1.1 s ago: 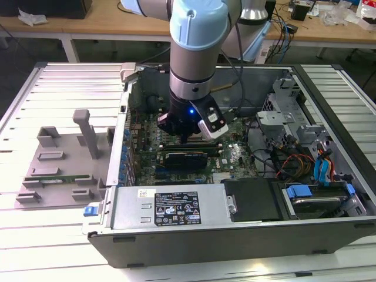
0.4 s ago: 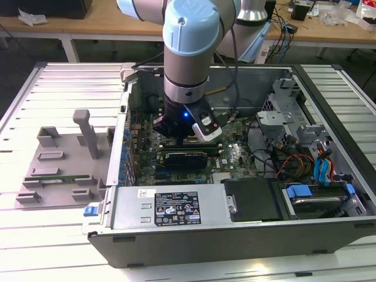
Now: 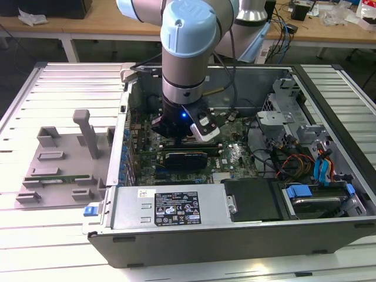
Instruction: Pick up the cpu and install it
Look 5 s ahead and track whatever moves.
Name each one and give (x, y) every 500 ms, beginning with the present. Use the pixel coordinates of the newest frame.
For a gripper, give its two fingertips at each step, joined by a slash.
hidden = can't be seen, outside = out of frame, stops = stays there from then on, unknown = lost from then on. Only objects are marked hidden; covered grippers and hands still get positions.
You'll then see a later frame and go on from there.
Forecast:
gripper: (179, 150)/(179, 150) (177, 149)/(177, 149) (177, 149)/(177, 149) (177, 149)/(177, 149) (178, 149)/(178, 149) (178, 148)/(178, 148) (182, 146)/(182, 146) (184, 142)/(184, 142) (184, 140)/(184, 140) (185, 136)/(184, 136) (185, 133)/(184, 133)

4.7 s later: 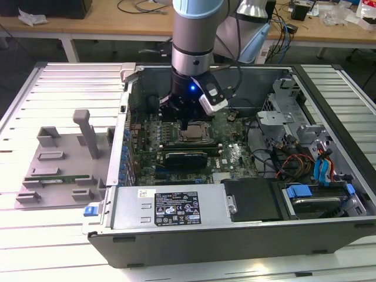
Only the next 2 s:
gripper: (185, 135)/(184, 135) (185, 131)/(185, 131) (185, 128)/(185, 128) (185, 126)/(185, 126) (185, 124)/(185, 124)

